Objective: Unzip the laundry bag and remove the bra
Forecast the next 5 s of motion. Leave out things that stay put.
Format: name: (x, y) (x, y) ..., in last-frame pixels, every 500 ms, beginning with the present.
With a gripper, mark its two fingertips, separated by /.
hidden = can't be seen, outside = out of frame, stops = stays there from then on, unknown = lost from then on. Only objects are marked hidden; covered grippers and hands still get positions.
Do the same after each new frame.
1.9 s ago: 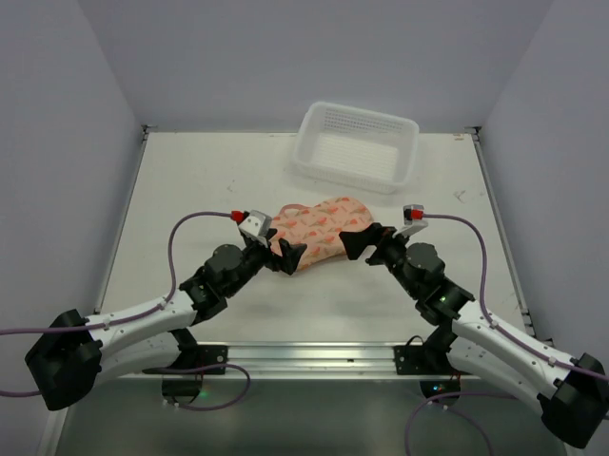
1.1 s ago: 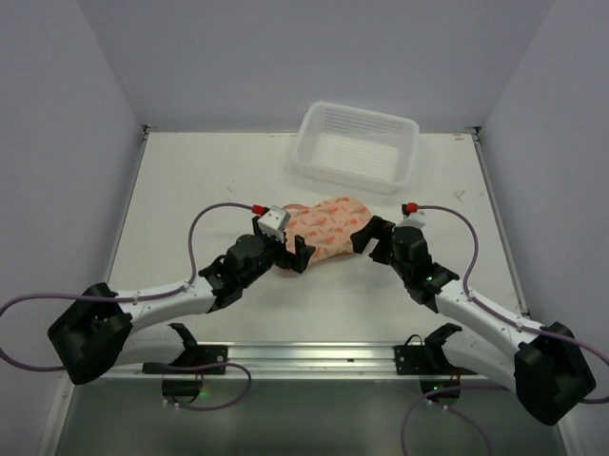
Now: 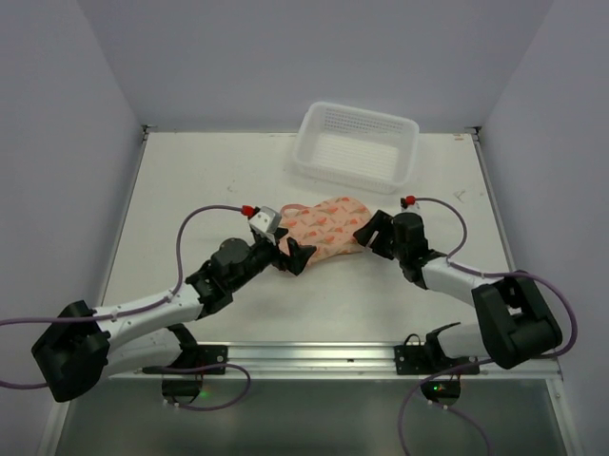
peach patterned laundry bag: (319, 230) (317, 229) (307, 230) (303, 234) (301, 236) (302, 240) stops
robot's left gripper: (289, 230)/(315, 246) (289, 232)/(315, 249) (312, 230)/(335, 253) (316, 239)/(334, 263) (327, 247)/(327, 248) (321, 244)/(322, 244) stops
robot's right gripper: (355, 233)/(371, 241) (360, 235)/(361, 235) (352, 224)/(352, 224) (346, 230)/(346, 230) (342, 233)/(342, 233) (348, 224)/(356, 222) (338, 239)/(346, 233) (333, 241)/(341, 235) (330, 242)/(338, 236) stops

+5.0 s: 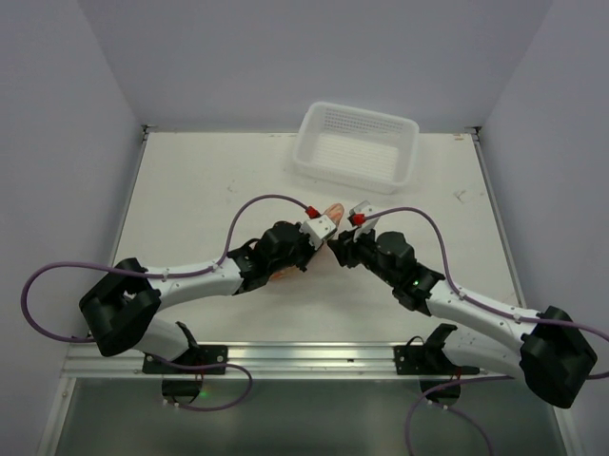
robot's right gripper: (328, 241)/(338, 235) (329, 242)/(337, 236) (328, 245)/(337, 237) (327, 242)/(337, 235) (335, 236)/(335, 236) (330, 244)/(344, 234) (322, 253)/(342, 238) (329, 253)/(337, 247) (329, 247)/(335, 241) (326, 248)/(332, 242) (326, 247)/(330, 242)

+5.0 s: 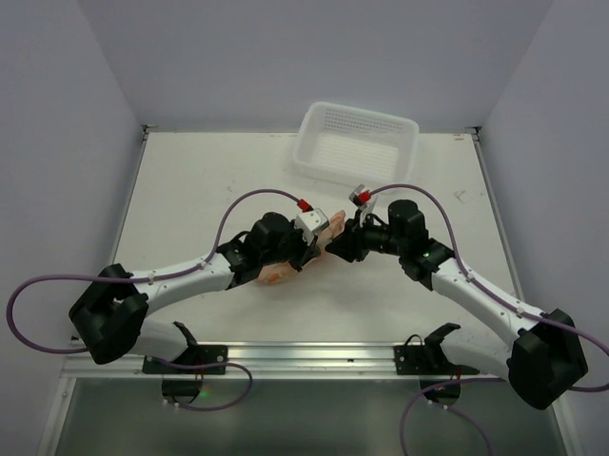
peach patterned laundry bag: (299, 249) (298, 248) (300, 248) (301, 250) (285, 261) (281, 259) (279, 258) (276, 259) (277, 261) (287, 261) (296, 256)
robot's left gripper: (319, 251)/(320, 251) (319, 250)/(319, 251) (321, 250)/(321, 251) (315, 242)/(328, 260) (322, 250)/(334, 272) (310, 262)/(323, 283) (314, 275)/(318, 282) (312, 280)/(312, 280) (310, 273)/(316, 282) (287, 253)/(307, 268) (270, 273)/(286, 279)
robot's right gripper: (326, 247)/(330, 242) (329, 243)/(329, 243) (338, 238)/(338, 238) (345, 235)/(345, 235) (327, 276)/(327, 276) (329, 283)/(329, 283) (328, 280)/(328, 280) (332, 273)/(332, 273) (335, 256)/(335, 256) (342, 255)/(342, 255) (348, 257)/(348, 257)

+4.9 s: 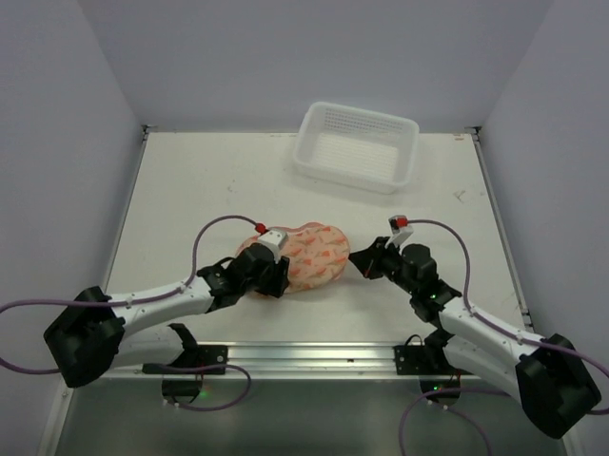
peach patterned laundry bag: (295, 258) (302, 242) (300, 239) (297, 238) (295, 237) (286, 242) (286, 245) (291, 250) (297, 250) (311, 242) (312, 239)
robot's left gripper: (271, 276)/(287, 282) (279, 245)/(299, 251) (304, 251)/(323, 270) (298, 269)/(315, 291) (305, 269)/(311, 276) (303, 274)/(303, 274) (305, 278)/(305, 278) (291, 247)/(305, 255) (272, 268)/(272, 268) (281, 252)/(281, 252) (284, 221)/(295, 225)
robot's right gripper: (349, 255)/(349, 255) (333, 273)/(333, 273) (327, 281)/(327, 281) (324, 276)/(324, 276) (322, 276)/(322, 276) (324, 268)/(324, 268) (338, 251)/(338, 251) (339, 256)/(339, 256) (345, 254)/(345, 254) (334, 268)/(334, 268) (320, 282)/(320, 282)

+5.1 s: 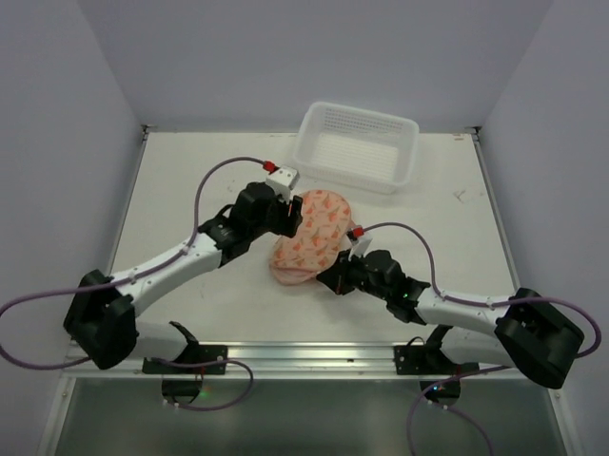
peach patterned laundry bag: (311, 238) (311, 237) (311, 237) (310, 236) (306, 235) (306, 237) (306, 238) (307, 239) (306, 242) (296, 250) (287, 259)
robot's left gripper: (283, 211)/(302, 219) (291, 259)/(307, 276) (294, 259)/(308, 280) (300, 264)/(309, 278) (298, 269)/(298, 269) (295, 270)/(295, 270) (295, 273)/(295, 273) (294, 272)/(294, 272) (286, 259)/(298, 273) (301, 252)/(317, 272) (302, 263)/(315, 283)
robot's right gripper: (318, 276)/(318, 276) (313, 272)/(313, 272) (313, 272)/(313, 272) (312, 270)/(312, 270) (317, 264)/(317, 264) (330, 247)/(330, 247) (337, 232)/(337, 232) (343, 226)/(343, 226) (344, 227)/(344, 227) (327, 256)/(327, 256) (322, 266)/(322, 266)

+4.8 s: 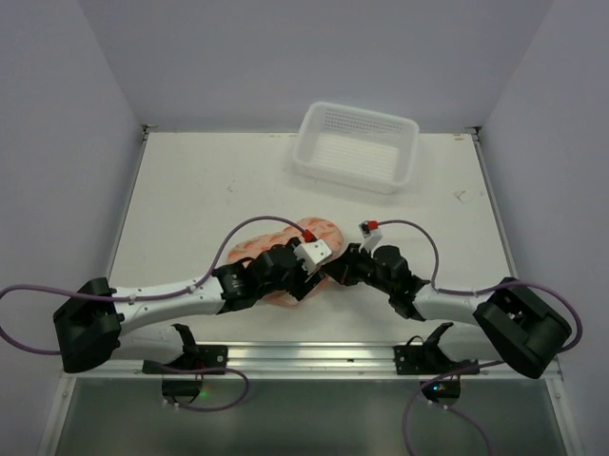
peach patterned laundry bag: (287, 257) (287, 261) (287, 263) (286, 265) (285, 272) (289, 276) (297, 271) (306, 265) (308, 257) (305, 243) (299, 238)
robot's left gripper: (303, 260)/(317, 280) (301, 259)/(315, 278) (307, 269)/(307, 269) (304, 268)/(305, 268) (306, 271)/(306, 271) (301, 267)/(309, 281) (298, 253)/(314, 273) (270, 261)/(279, 263) (265, 259)/(277, 261) (282, 218)/(297, 223) (309, 213)/(326, 232)
robot's right gripper: (321, 267)/(321, 267) (319, 267)/(319, 267) (318, 269)/(318, 269) (329, 258)/(329, 258) (344, 246)/(344, 246) (342, 249)/(342, 249) (347, 243)/(347, 243) (364, 240)/(364, 240) (364, 247)/(364, 247) (339, 270)/(339, 270) (332, 268)/(332, 268)

